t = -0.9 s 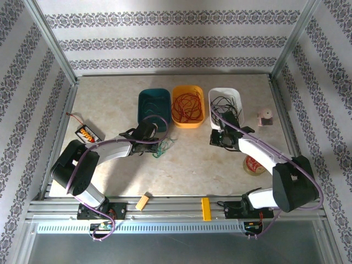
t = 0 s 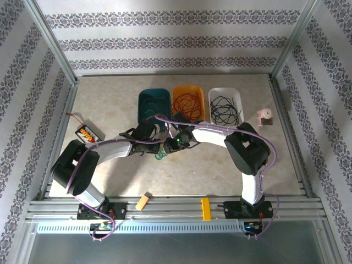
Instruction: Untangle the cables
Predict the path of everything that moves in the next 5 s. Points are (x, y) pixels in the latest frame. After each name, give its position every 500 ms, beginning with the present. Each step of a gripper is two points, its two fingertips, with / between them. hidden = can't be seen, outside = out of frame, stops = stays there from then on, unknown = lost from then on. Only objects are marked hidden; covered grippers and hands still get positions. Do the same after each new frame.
green cable: (163, 149) (182, 143) (201, 137) (179, 118) (161, 104) (159, 107) stops
green cable: (164, 147) (164, 146) (164, 145) (164, 146) (164, 147) (164, 147) (164, 148) (162, 148) (161, 145) (169, 142) (191, 141)
green cable: (160, 152) (159, 151) (158, 150) (158, 151) (158, 151) (158, 151) (158, 151) (158, 149) (159, 146) (162, 142) (159, 142)
robot's left gripper: (157, 147)/(157, 147) (156, 145)/(158, 145) (149, 145)/(155, 146) (148, 143)/(162, 144) (110, 130)/(128, 123) (125, 135)/(142, 132) (146, 148)/(154, 149) (154, 148)/(154, 148) (155, 145)/(155, 145) (158, 139)/(158, 139) (158, 144)/(158, 144)
robot's right gripper: (167, 150)/(171, 149) (177, 143)/(177, 143) (218, 143)/(218, 143) (205, 128)/(205, 128) (168, 102)/(169, 102) (166, 107)/(175, 106) (167, 146)/(174, 144) (160, 152)/(166, 151) (160, 150)/(165, 149) (172, 140)/(172, 140) (194, 141)/(194, 141)

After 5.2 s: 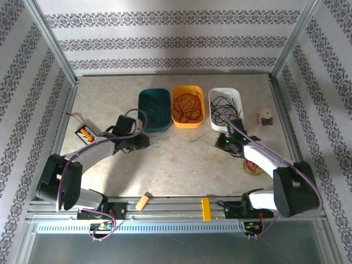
green cable: (202, 141) (202, 137) (155, 106) (154, 114) (157, 113) stops
green cable: (155, 142) (143, 141) (140, 141) (140, 141) (140, 141) (139, 141) (138, 140) (139, 129) (153, 110) stops
robot's left gripper: (146, 144)/(149, 143) (142, 148)/(145, 147) (112, 138)/(121, 133) (107, 143)/(117, 138) (123, 145)/(135, 141) (131, 141)/(139, 139) (133, 141)/(133, 141) (133, 122)/(133, 122) (137, 102)/(155, 99) (98, 126)/(118, 122) (98, 127)/(117, 125)
robot's right gripper: (218, 143)/(218, 143) (222, 139)/(222, 139) (172, 102)/(172, 102) (162, 104)/(171, 102) (170, 89)/(180, 86) (182, 118)/(192, 116) (182, 114)/(193, 113) (183, 114)/(193, 113) (194, 115)/(205, 114) (238, 127)/(259, 132) (229, 123)/(248, 124)

